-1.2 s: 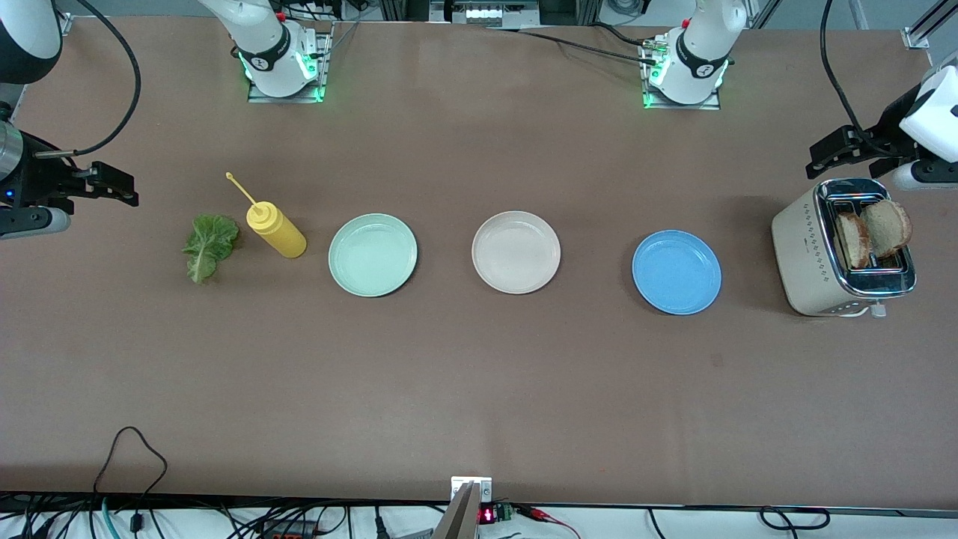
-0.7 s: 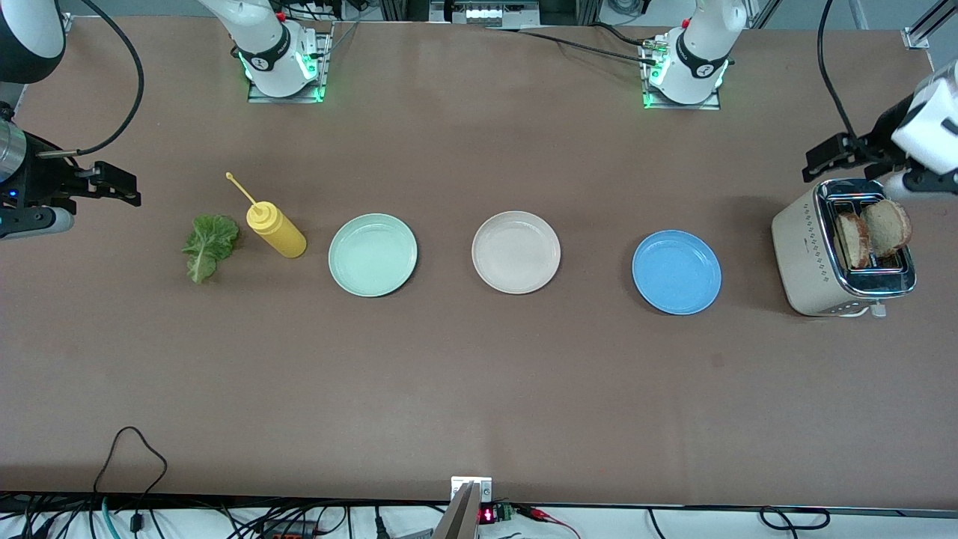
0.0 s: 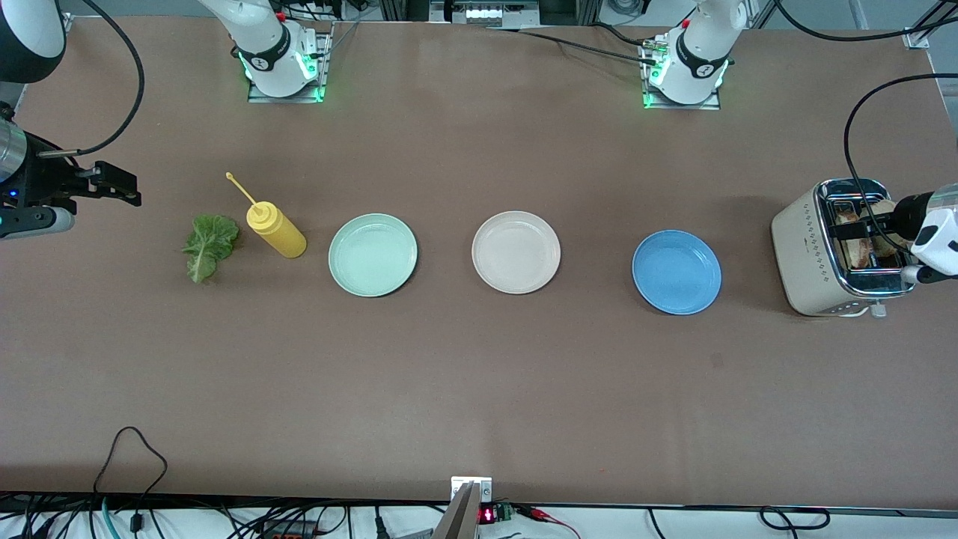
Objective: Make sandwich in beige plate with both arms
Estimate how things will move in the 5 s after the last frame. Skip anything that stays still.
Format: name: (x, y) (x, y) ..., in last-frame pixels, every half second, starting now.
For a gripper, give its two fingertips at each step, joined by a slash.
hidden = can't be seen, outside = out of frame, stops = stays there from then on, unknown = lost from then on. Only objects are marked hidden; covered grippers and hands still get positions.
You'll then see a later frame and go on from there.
bread slice: (853, 240) (864, 230) (875, 221) (885, 212) (717, 213) (563, 220) (525, 252) (513, 255) (503, 259) (507, 260) (511, 260)
robot's left gripper: (835, 227)/(881, 216) (839, 227)/(870, 220) (854, 226)/(859, 225) (903, 192)/(908, 192) (713, 196)/(718, 197) (557, 207)/(561, 208) (528, 239)/(531, 240) (515, 245)/(518, 246) stops
robot's right gripper: (77, 208)/(136, 200) (77, 208)/(136, 200) (77, 208)/(136, 200) (77, 208)/(136, 200) (77, 208)/(137, 201) (102, 218)/(158, 209) (119, 219)/(171, 208) (133, 210)/(183, 199) (150, 200)/(194, 181) (166, 208)/(195, 174) (186, 206)/(202, 166)

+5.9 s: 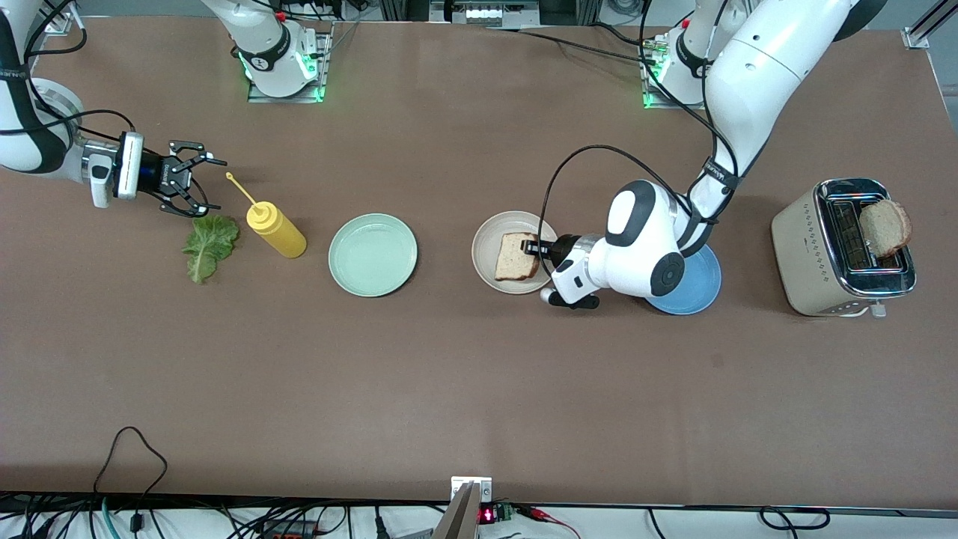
yellow mustard bottle: (275, 229) (275, 229) (275, 229) (275, 229) (275, 229) (277, 230) (278, 232) (281, 237) (276, 244) (308, 238) (362, 221)
robot's left gripper: (521, 242)/(529, 243) (518, 237)/(534, 239) (530, 229)/(563, 233) (548, 217)/(584, 225) (637, 238)/(682, 243) (766, 246)/(823, 243) (820, 248)/(881, 244) (827, 214)/(890, 210) (817, 198)/(878, 194) (815, 197)/(876, 193) (806, 201)/(864, 197)
robot's right gripper: (221, 206)/(227, 166) (231, 211)/(235, 171) (235, 216)/(238, 177) (243, 227)/(246, 188) (261, 252)/(264, 213) (271, 254)/(274, 215) (283, 252)/(285, 221) (286, 252)/(287, 229) (280, 260)/(281, 236) (304, 255)/(307, 230) (344, 237)/(350, 212)

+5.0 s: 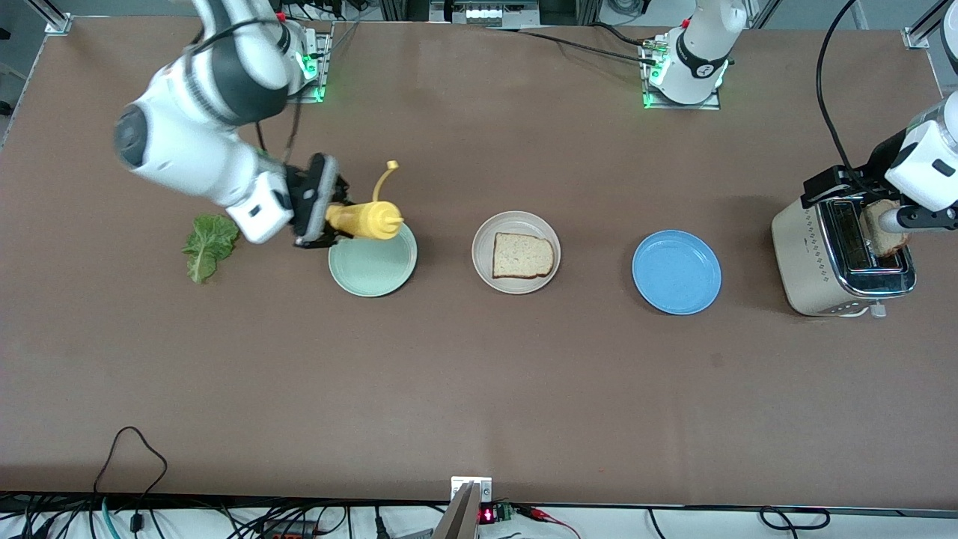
yellow mustard bottle: (365, 220) (417, 215) (444, 225) (441, 233) (421, 237) (378, 232) (313, 223) (259, 216) (268, 222) (277, 227) (283, 231)
robot's right gripper: (347, 236)/(354, 210) (398, 223)/(409, 200) (428, 230)/(437, 211) (431, 239)/(440, 221) (422, 243)/(431, 225) (331, 241)/(341, 218) (257, 236)/(259, 213) (260, 232)/(261, 211) (278, 237)/(278, 217) (283, 241)/(284, 222) (287, 246)/(288, 224)

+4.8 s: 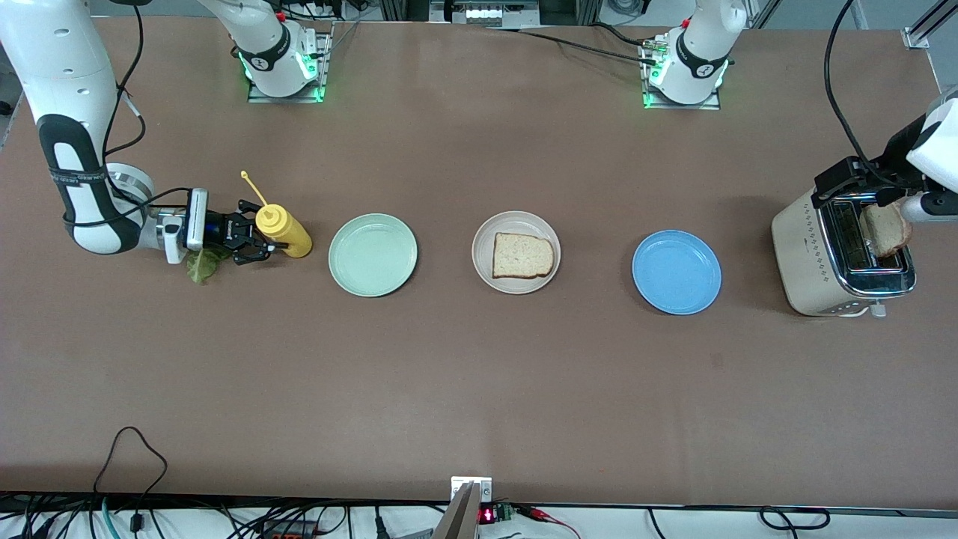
robot's right gripper: (287, 243)/(288, 224) (282, 254)/(284, 217) (267, 265)/(269, 224) (236, 263)/(237, 216) (192, 271)/(211, 230) (148, 276)/(186, 252) (148, 275)/(191, 271) (162, 271)/(202, 274) (175, 264)/(209, 267) (189, 266)/(198, 266) (183, 266)/(184, 266)

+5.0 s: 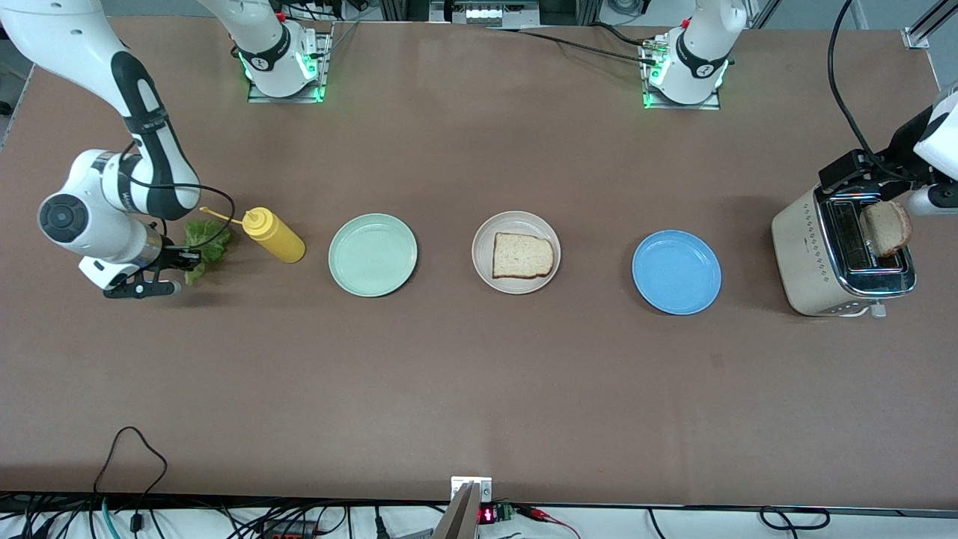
green lettuce leaf: (205, 247) (151, 229) (195, 208) (292, 200) (419, 214) (493, 236) (513, 244) (523, 249) stops
robot's left gripper: (819, 197)/(881, 195) (819, 197)/(881, 194) (819, 197)/(881, 195) (820, 197)/(881, 195) (820, 197)/(882, 195) (824, 199)/(885, 196) (828, 200)/(889, 196) (827, 201)/(887, 197) (823, 204)/(883, 201) (867, 218)/(922, 206) (906, 219)/(951, 210)
robot's right gripper: (185, 267)/(186, 267) (134, 250)/(135, 250) (148, 223)/(149, 223) (277, 222)/(279, 222) (397, 232)/(398, 232) (462, 251)/(463, 252) (494, 251)/(495, 252) (493, 251)/(497, 261) (457, 244)/(477, 278) (321, 230)/(357, 257) (132, 219)/(184, 223)

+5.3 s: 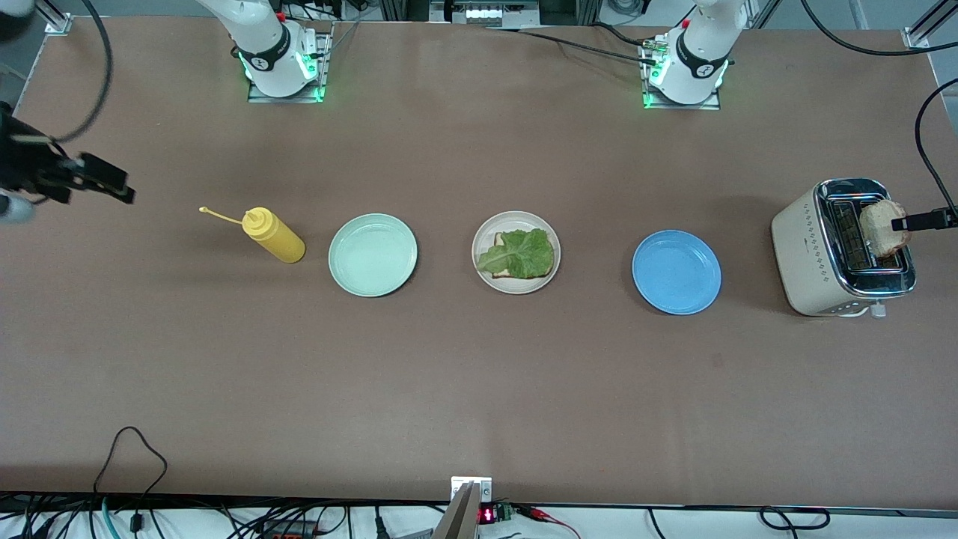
bread slice: (885, 229) (885, 229) (883, 229) (885, 203) (875, 173) (702, 188) (583, 217) (549, 234) (524, 247) stops
robot's left gripper: (901, 220)/(944, 212) (891, 221)/(927, 215) (891, 223)/(904, 221) (937, 192)/(943, 191) (905, 160)/(911, 162) (715, 182)/(719, 184) (597, 218)/(601, 220) (559, 242)/(563, 242) (539, 246)/(542, 247) stops
robot's right gripper: (70, 197)/(129, 198) (40, 182)/(98, 186) (62, 204)/(119, 206) (65, 206)/(122, 208) (69, 206)/(126, 207) stops

